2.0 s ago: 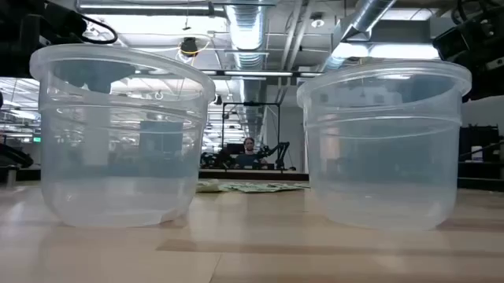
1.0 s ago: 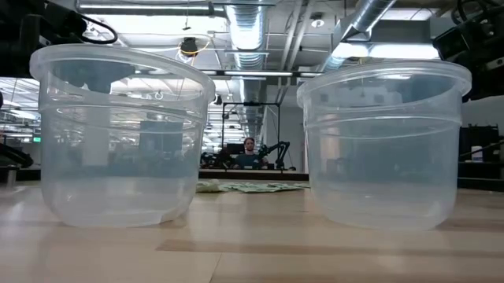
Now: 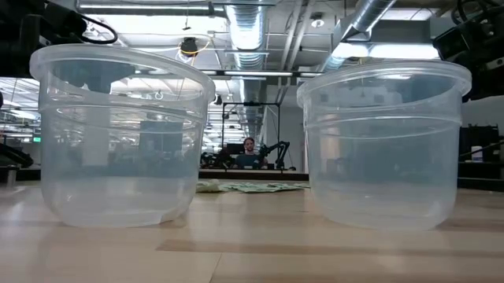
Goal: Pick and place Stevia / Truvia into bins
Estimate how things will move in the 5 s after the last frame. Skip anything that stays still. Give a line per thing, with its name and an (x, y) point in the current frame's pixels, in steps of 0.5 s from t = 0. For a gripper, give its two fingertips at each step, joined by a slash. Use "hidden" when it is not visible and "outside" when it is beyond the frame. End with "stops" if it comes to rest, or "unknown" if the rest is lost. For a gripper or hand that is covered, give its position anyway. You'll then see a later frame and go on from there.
robot's right gripper: (403, 83)/(394, 86) (403, 83)/(394, 86) (402, 84)/(394, 86) (402, 85)/(394, 86) (402, 50)/(394, 52) (395, 21)/(390, 25) (374, 54)/(373, 56) (365, 63)/(365, 65) (339, 96)/(341, 96) (330, 131)/(328, 129) (338, 163)/(331, 160)

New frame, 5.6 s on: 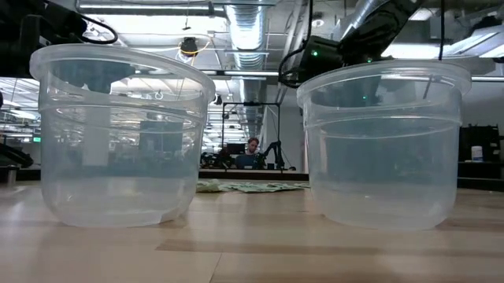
green sweetener packet: (324, 186) (324, 186) (324, 186) hidden hidden hidden (354, 31) (354, 41) (356, 58) (361, 200) (361, 200)
robot's right gripper: (330, 177)/(320, 174) (331, 183)/(320, 180) (332, 187)/(321, 184) (331, 187)/(323, 185) (329, 173)/(326, 173) (326, 116)/(324, 117) (359, 44)/(356, 46) (382, 6)/(378, 9) (377, 30)/(363, 40) (388, 42)/(361, 62) (323, 115)/(313, 115)

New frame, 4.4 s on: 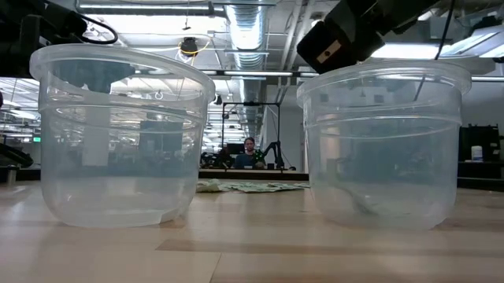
robot's right gripper: (383, 29)/(357, 50) (329, 111)/(317, 112) (314, 124)/(307, 123) (301, 120)/(296, 119) (309, 161)/(302, 161) (315, 182)/(308, 180) (312, 189)/(304, 188) (313, 189)/(308, 188) (313, 189)/(312, 189) (327, 173)/(327, 173) (342, 99)/(342, 99)

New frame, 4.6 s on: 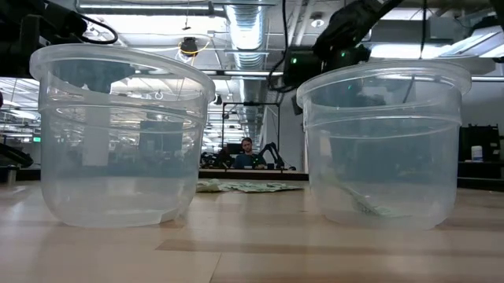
green sweetener packet: hidden hidden (357, 46) (362, 79) (370, 134) (378, 189) (380, 200) stops
robot's right gripper: (330, 163)/(330, 163) (350, 76)/(350, 76) (373, 36)/(373, 36) (383, 65)/(383, 65) (385, 54)/(376, 61) (366, 63)/(353, 72) (305, 104)/(299, 105) (290, 117)/(286, 118) (294, 162)/(282, 161) (293, 186)/(280, 183) (295, 191)/(286, 189)

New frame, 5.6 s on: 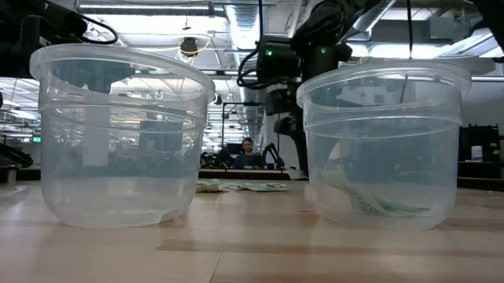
green sweetener packet: (303, 174) (336, 113) (368, 53) (390, 9) (369, 33) (375, 118) (390, 195) stops
robot's right gripper: (305, 171)/(302, 171) (308, 133)/(307, 133) (346, 21)/(344, 22) (381, 12)/(379, 13) (374, 59)/(372, 60) (382, 52)/(366, 62) (386, 58)/(364, 72) (309, 105)/(301, 105) (283, 110)/(276, 112) (274, 108)/(267, 111) (272, 116)/(268, 119)

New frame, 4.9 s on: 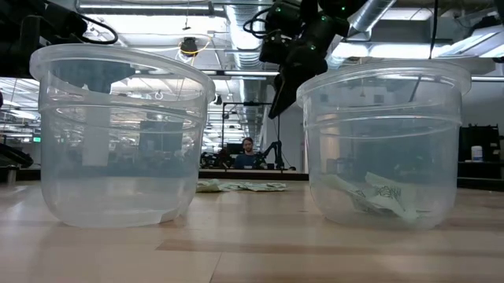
green sweetener packet: (267, 186) (267, 186) (267, 186) (268, 186) (287, 184) (314, 177) (325, 144) (325, 95) (325, 46) (334, 58) (343, 70)
robot's right gripper: (275, 110)/(269, 113) (277, 161)/(272, 161) (279, 182)/(274, 180) (281, 184)/(277, 182) (291, 186)/(289, 185) (320, 187)/(318, 187) (341, 178)/(339, 182) (340, 147)/(337, 151) (334, 41)/(327, 48) (339, 98)/(331, 103) (354, 100)/(345, 105)

